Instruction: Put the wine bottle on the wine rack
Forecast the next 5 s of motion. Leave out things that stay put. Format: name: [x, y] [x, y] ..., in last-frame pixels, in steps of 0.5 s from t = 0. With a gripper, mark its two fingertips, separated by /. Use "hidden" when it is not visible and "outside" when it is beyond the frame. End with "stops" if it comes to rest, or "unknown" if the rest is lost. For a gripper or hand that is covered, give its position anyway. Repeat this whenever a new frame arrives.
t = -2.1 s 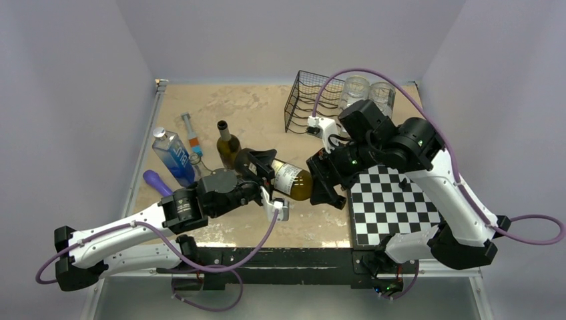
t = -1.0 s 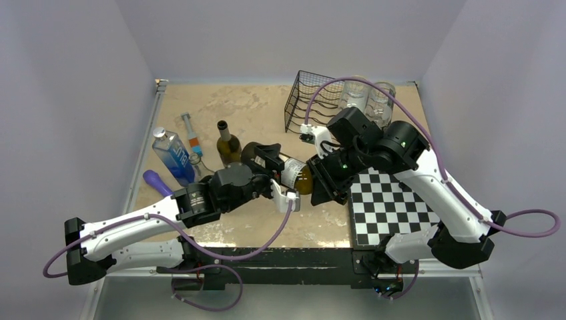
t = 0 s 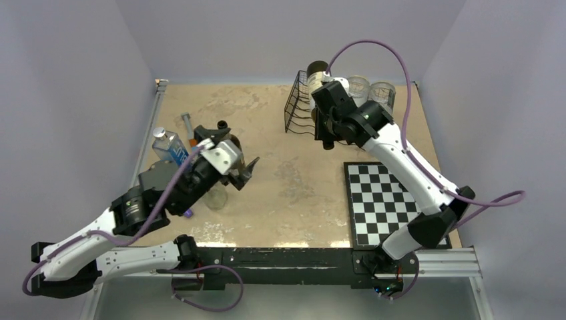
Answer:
dark wine bottle with brown label: [231, 153] [231, 153] [231, 153] [231, 153] [231, 153] [231, 153] [231, 153] [231, 153] [231, 153] [237, 152] [270, 149]
robot's left gripper: [232, 130]/[258, 157] [213, 147]/[240, 170] [215, 150]/[241, 172] [215, 151]/[242, 172] [211, 152]/[238, 173] [183, 143]/[213, 159] [162, 143]/[192, 156] [157, 149]/[185, 162] [158, 154]/[185, 165] [172, 157]/[199, 171] [198, 152]/[223, 170]
robot's right gripper: [319, 133]/[329, 132] [311, 127]/[320, 128] [316, 129]/[324, 130] [317, 129]/[327, 130] [309, 121]/[334, 124] [294, 97]/[321, 96] [227, 128]/[249, 110] [214, 144]/[233, 128] [218, 132]/[228, 125] [224, 133]/[231, 127] [260, 118]/[269, 111]

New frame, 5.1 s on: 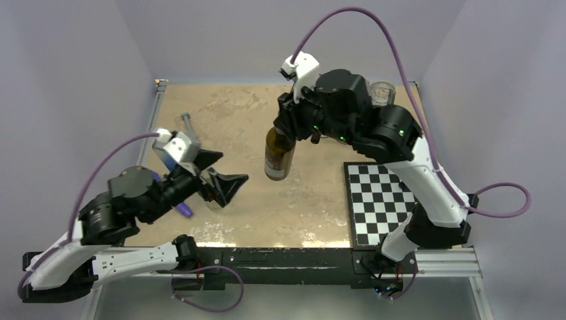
dark wine bottle with brown label: [280, 148] [306, 178] [302, 192] [301, 197] [299, 179] [290, 174] [286, 171] [285, 171] [284, 169] [291, 148] [295, 126]
robot's left gripper: [226, 154]/[249, 175] [292, 179]/[304, 206] [312, 186]/[316, 214] [312, 191]/[315, 218] [289, 165]/[295, 194] [290, 156]/[289, 181] [289, 150]/[289, 174] [288, 150]/[288, 174] [284, 151]/[284, 175] [270, 140]/[278, 168] [250, 146]/[264, 177]
robot's right gripper: [276, 121]/[285, 114] [310, 149]/[317, 140] [312, 158]/[318, 149] [311, 166]/[320, 150] [338, 160]/[358, 136] [307, 186]/[320, 176] [308, 201]/[323, 188] [304, 201]/[317, 190] [306, 201]/[313, 195] [310, 182]/[319, 177] [308, 156]/[317, 152]

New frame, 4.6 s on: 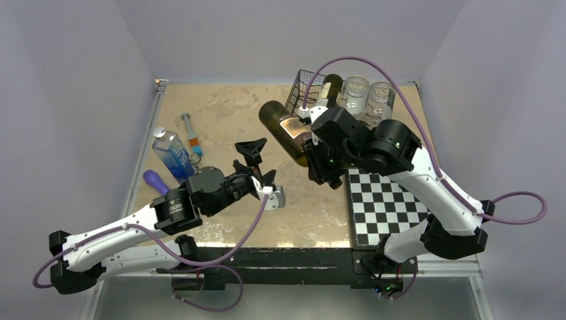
dark wine bottle with brown label: [294, 139] [295, 121] [296, 103] [296, 85] [296, 87] [300, 91] [302, 93] stops
robot's left gripper: [267, 140]/[275, 169] [239, 148]/[257, 178] [206, 150]/[230, 177] [198, 153]/[223, 177] [204, 153]/[229, 176] [206, 152]/[232, 175] [208, 152]/[234, 175] [208, 151]/[233, 174] [190, 148]/[216, 170] [162, 146]/[186, 171] [143, 150]/[166, 176]
robot's right gripper: [312, 175]/[320, 170] [302, 146]/[311, 143] [286, 111]/[296, 113] [283, 111]/[291, 114] [285, 111]/[293, 113] [288, 116]/[295, 119] [290, 120]/[297, 123] [280, 114]/[301, 122] [277, 84]/[304, 90] [221, 159]/[237, 136] [192, 182]/[206, 159]

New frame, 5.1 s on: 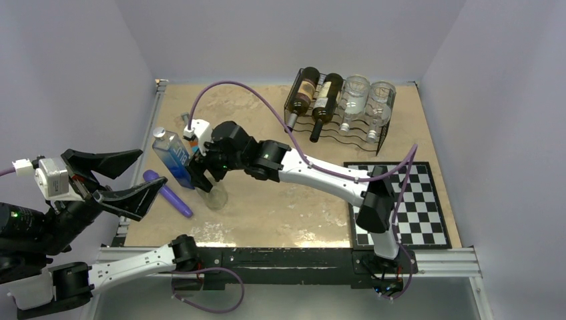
clear glass bottle: [209, 185] [209, 185] [229, 178] [249, 173] [269, 190] [275, 190] [279, 191] [277, 184] [290, 176] [289, 169] [289, 170]
robot's left gripper: [143, 150]/[166, 176] [142, 150]/[165, 176] [150, 153]/[174, 178] [207, 179]/[227, 201] [255, 182]/[271, 206] [277, 186]/[287, 214] [284, 188]/[292, 214] [277, 176]/[289, 204] [272, 159]/[283, 185] [277, 143]/[283, 166] [278, 144]/[282, 165]
robot's right gripper: [191, 184]/[205, 162] [191, 173]/[200, 161] [197, 166]/[204, 158] [237, 150]/[245, 141] [261, 163]/[268, 153] [276, 166]/[282, 156] [273, 167]/[278, 156] [272, 172]/[281, 150] [277, 168]/[294, 137] [294, 169]/[316, 149] [304, 201]/[324, 185]

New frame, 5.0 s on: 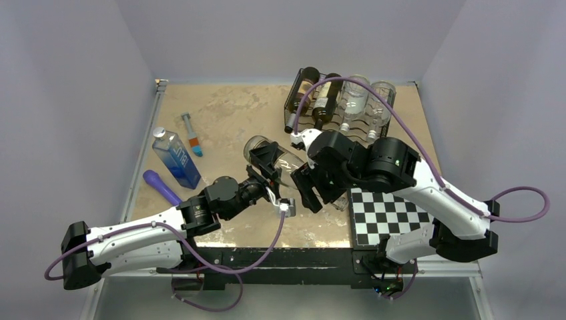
clear glass bottle: [289, 170] [287, 171] [287, 170] [296, 166] [313, 170] [335, 181] [338, 173] [340, 166] [342, 159] [342, 151] [344, 140]
robot's left gripper: [278, 144]/[281, 165] [275, 146]/[278, 168] [273, 146]/[276, 168] [273, 147]/[278, 172] [272, 155]/[276, 180] [265, 158]/[273, 185] [259, 158]/[270, 185] [255, 160]/[267, 188] [246, 164]/[260, 193] [244, 166]/[257, 196] [238, 162]/[253, 192]
robot's right gripper: [304, 203]/[323, 187] [305, 203]/[318, 193] [305, 201]/[315, 193] [306, 199]/[317, 192] [327, 191]/[340, 186] [342, 211]/[354, 208] [342, 205]/[353, 204] [338, 193]/[349, 194] [336, 186]/[347, 188] [335, 176]/[345, 177] [332, 160]/[342, 162]

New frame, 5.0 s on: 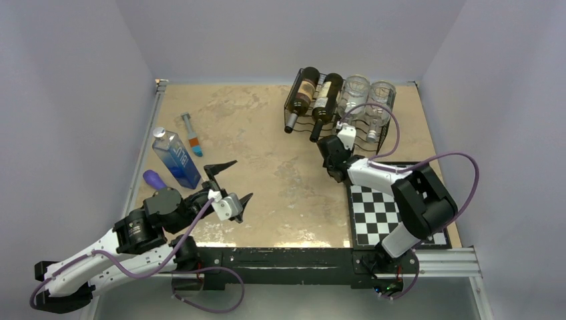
robot's left gripper: [238, 162]/[253, 192] [238, 162]/[253, 192] [241, 160]/[255, 190] [239, 159]/[253, 189] [236, 159]/[251, 189] [235, 158]/[250, 188] [234, 158]/[250, 188] [209, 140]/[236, 164] [156, 130]/[194, 135] [138, 147]/[172, 141] [157, 150]/[184, 145]
robot's right gripper: [332, 159]/[342, 161] [333, 153]/[343, 155] [328, 145]/[350, 152] [332, 156]/[349, 162] [333, 162]/[340, 164] [335, 159]/[343, 161] [331, 150]/[353, 156] [322, 142]/[348, 147] [314, 141]/[339, 144] stops

